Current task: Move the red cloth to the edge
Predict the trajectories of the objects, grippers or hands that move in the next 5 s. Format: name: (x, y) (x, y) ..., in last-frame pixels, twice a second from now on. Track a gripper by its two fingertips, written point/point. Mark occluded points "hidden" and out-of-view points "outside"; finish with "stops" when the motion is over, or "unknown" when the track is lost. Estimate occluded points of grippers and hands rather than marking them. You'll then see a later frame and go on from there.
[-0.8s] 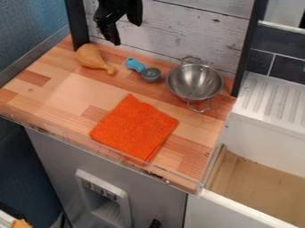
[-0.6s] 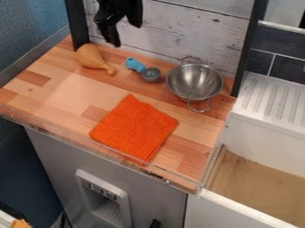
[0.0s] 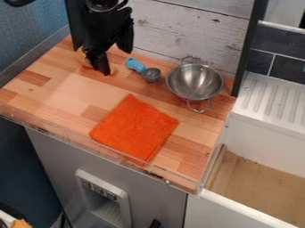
red-orange cloth: (135, 129) (135, 129) (135, 129) (134, 128) (116, 117) (94, 103) (72, 92) (48, 88) (34, 86) (37, 88) (37, 88)
black robot gripper: (107, 74)/(129, 52) (115, 102)/(137, 78) (122, 124)/(142, 100) (124, 137)/(143, 114) (107, 126)/(124, 105) (86, 111)/(101, 92) (64, 100)/(77, 82) (41, 96)/(53, 77) (28, 85)/(38, 64) (30, 66)/(39, 42) (28, 64)/(37, 40)

